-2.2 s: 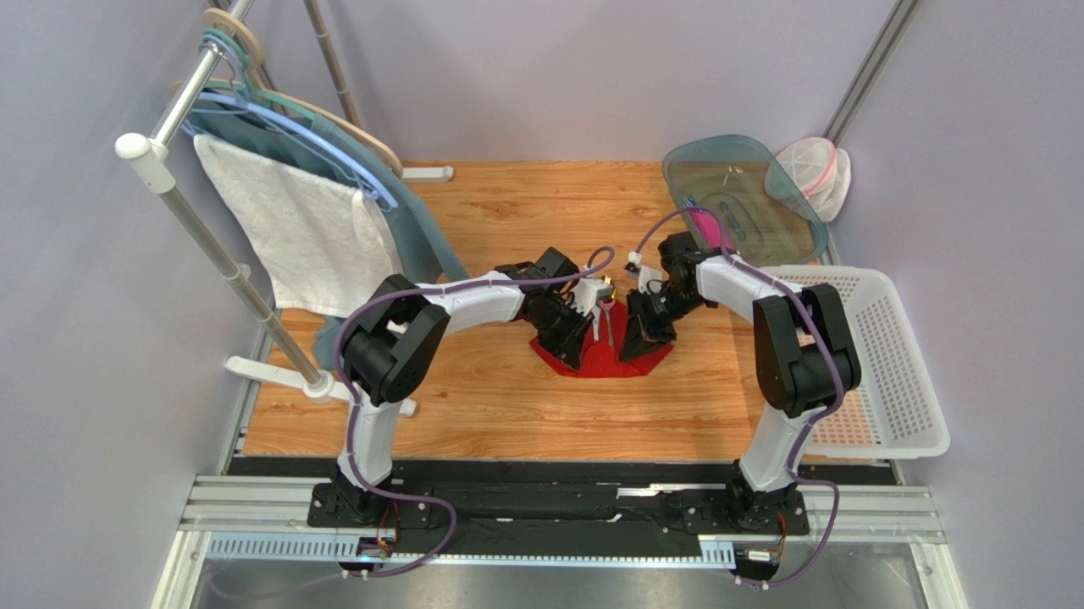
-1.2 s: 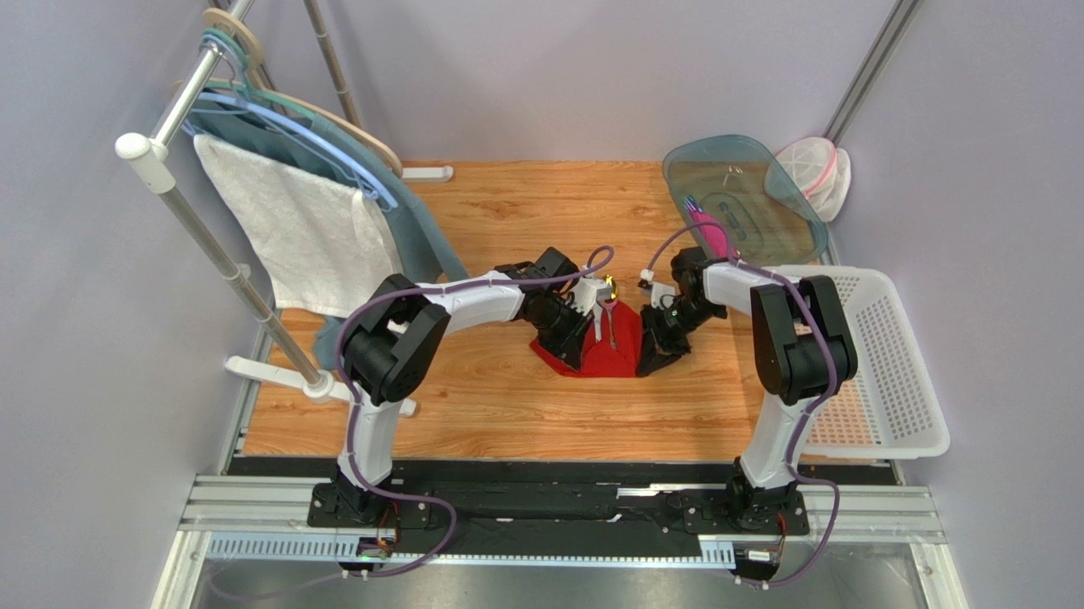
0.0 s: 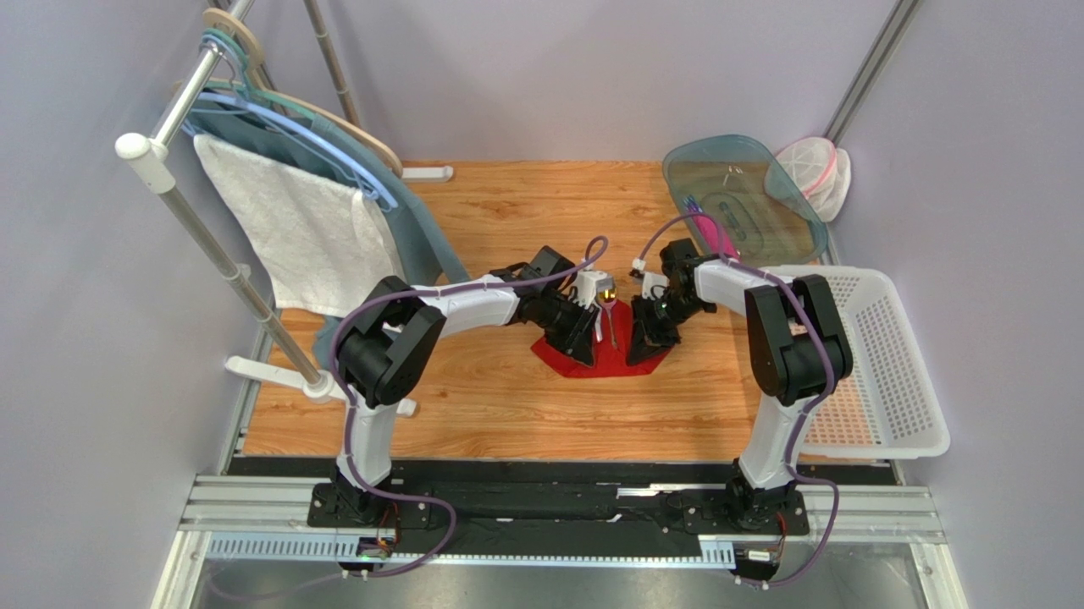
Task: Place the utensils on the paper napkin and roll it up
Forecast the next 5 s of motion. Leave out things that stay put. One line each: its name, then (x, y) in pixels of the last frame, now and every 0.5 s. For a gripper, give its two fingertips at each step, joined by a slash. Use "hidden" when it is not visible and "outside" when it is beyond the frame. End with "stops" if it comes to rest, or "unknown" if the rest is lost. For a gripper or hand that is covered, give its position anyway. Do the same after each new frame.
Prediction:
robot's left gripper: (589, 360)/(592, 363) (606, 343)/(609, 344) stops
robot's right gripper: (628, 362)/(630, 362) (628, 362)/(629, 362) (626, 359)/(631, 360) (640, 334)/(675, 339) (639, 341)/(674, 351) (623, 334)/(644, 348) (625, 339)/(643, 351) (626, 336)/(640, 345) (624, 339)/(635, 347) (620, 347)/(622, 348) (613, 352)/(615, 353)

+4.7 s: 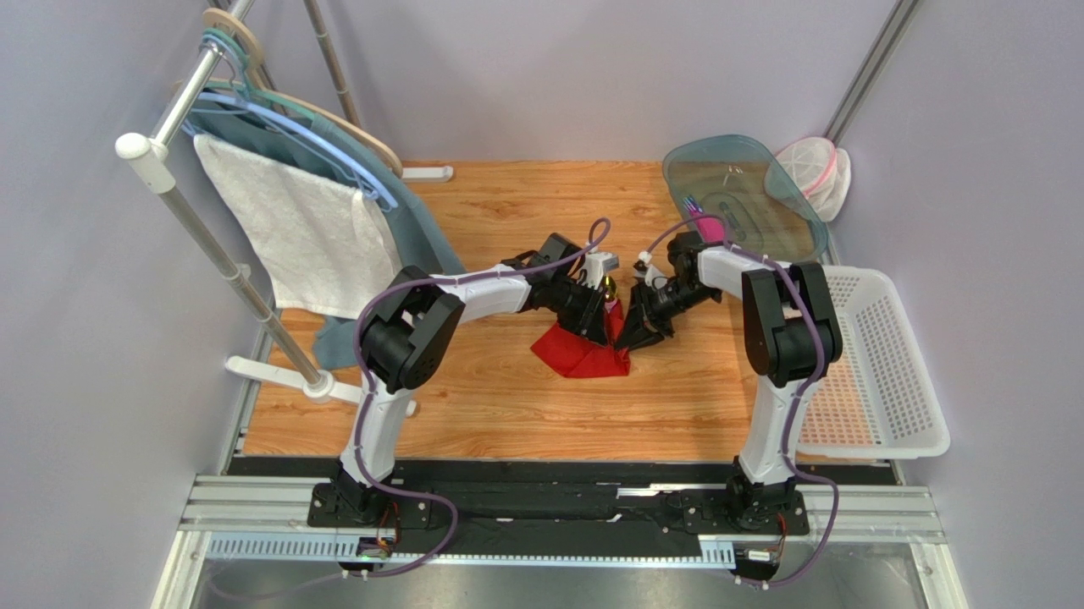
robot's left gripper: (603, 341)/(606, 342) (598, 343)/(602, 345) (589, 353)/(591, 354) (588, 357)/(589, 357) (589, 357)/(589, 357) (576, 344)/(579, 344) (562, 304)/(570, 308) (598, 339)/(598, 345) (620, 365)/(618, 369) (620, 358)/(615, 362) (607, 357)/(605, 360)
robot's right gripper: (615, 349)/(617, 351) (614, 353)/(616, 355) (613, 352)/(616, 354) (608, 351)/(610, 352) (600, 351)/(602, 353) (589, 348)/(604, 358) stops

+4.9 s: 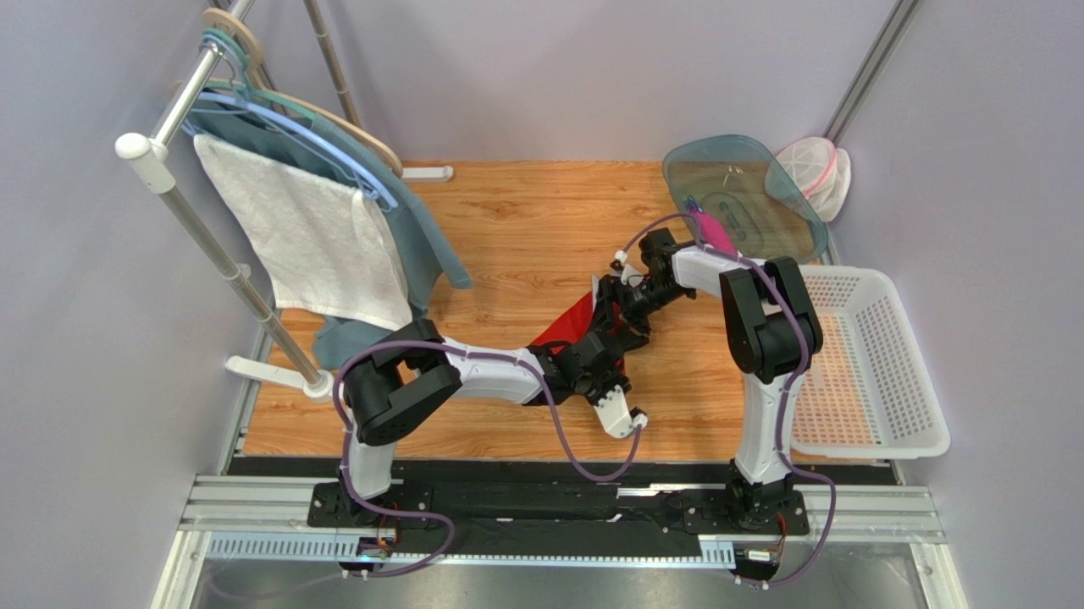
robot's left gripper: (610, 356)/(607, 359) (601, 358)/(599, 360) (600, 358)/(597, 361) (599, 344)/(594, 359) (568, 290)/(574, 297) (589, 323)/(595, 326) (584, 342)/(587, 343) (578, 345)/(579, 345) (578, 345)/(578, 345) (566, 344)/(574, 344) (578, 324)/(585, 324)
robot's right gripper: (584, 343)/(603, 355) (585, 339)/(603, 350) (594, 335)/(596, 336) (597, 338)/(597, 338) (597, 336)/(597, 336) (596, 337)/(596, 337) (595, 336)/(595, 336) (589, 335)/(589, 335) stops

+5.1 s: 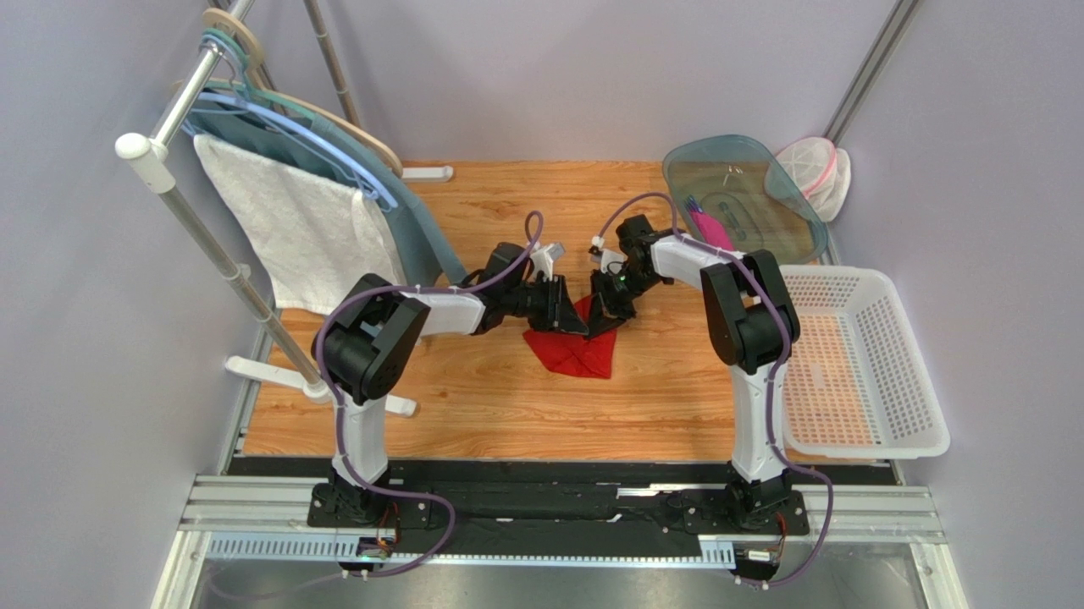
robot's right gripper: (586, 338)/(586, 338) (586, 337)/(586, 337) (591, 318)/(595, 318) (592, 317)/(593, 318) (592, 330)/(592, 330) (592, 330)/(592, 330) (593, 328)/(594, 329) (595, 317)/(600, 318) (592, 332)/(595, 333) stops

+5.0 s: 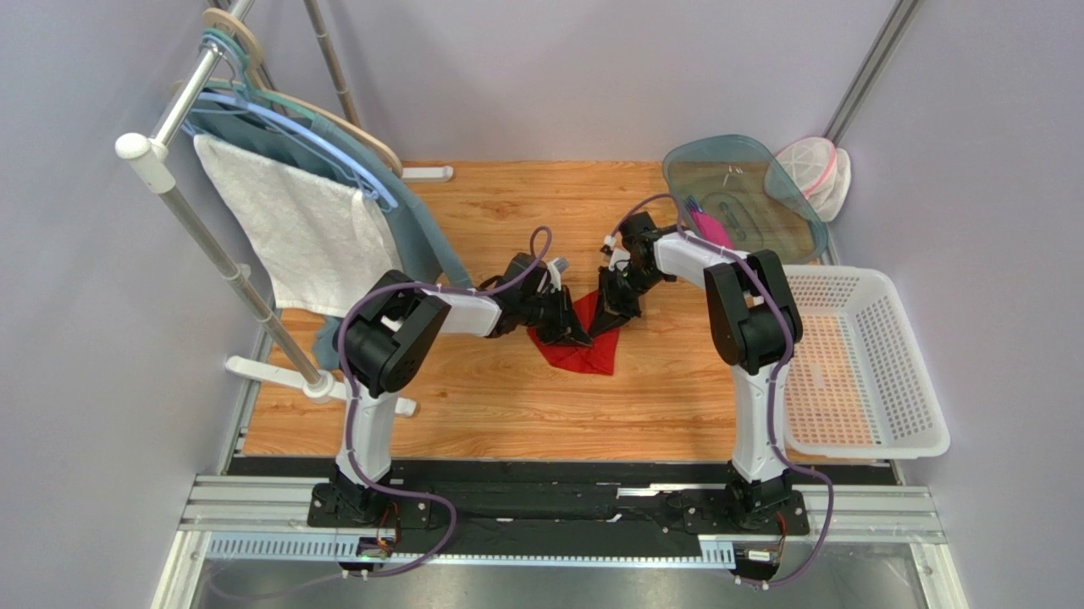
robot's left gripper: (590, 343)/(590, 343) (590, 342)/(590, 342) (589, 342)/(589, 342) (576, 336)/(587, 335) (521, 327)/(547, 328) (562, 329)/(578, 326) (581, 331)/(596, 328) (554, 342)/(565, 338) (578, 321)/(588, 317) (570, 340)/(588, 335) (557, 356)/(576, 349)

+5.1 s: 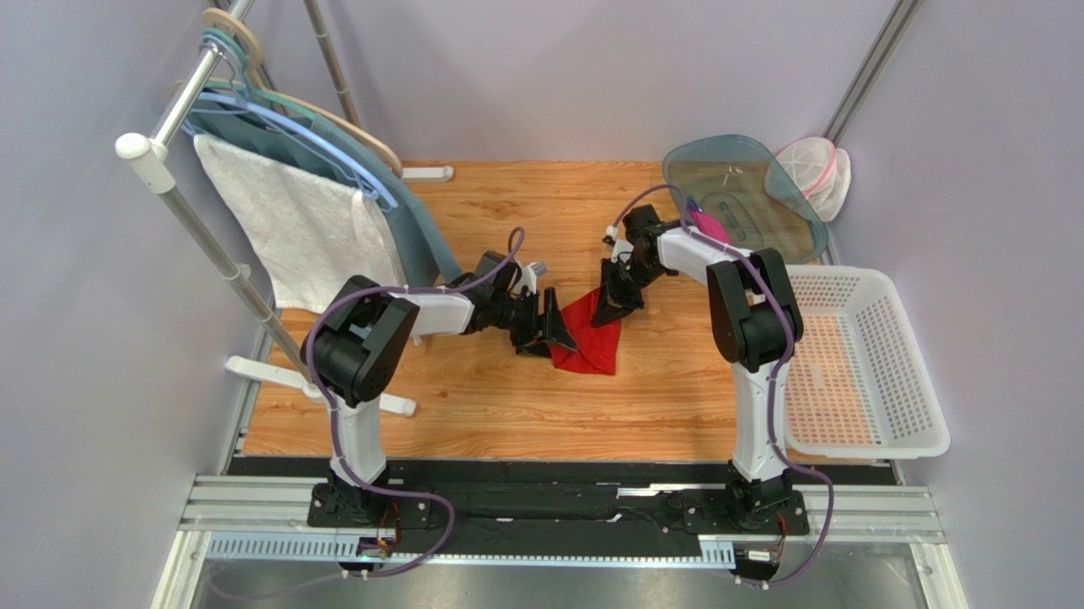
robot's left gripper: (557, 356)/(577, 348) (556, 329)/(579, 323) (572, 329)/(589, 326) (572, 344)/(585, 336) (560, 369)/(577, 356) (566, 346)/(584, 334) (586, 331)/(603, 322) (569, 351)/(592, 341) (579, 355)/(601, 343) (585, 363)/(608, 349) (575, 352)/(597, 338)

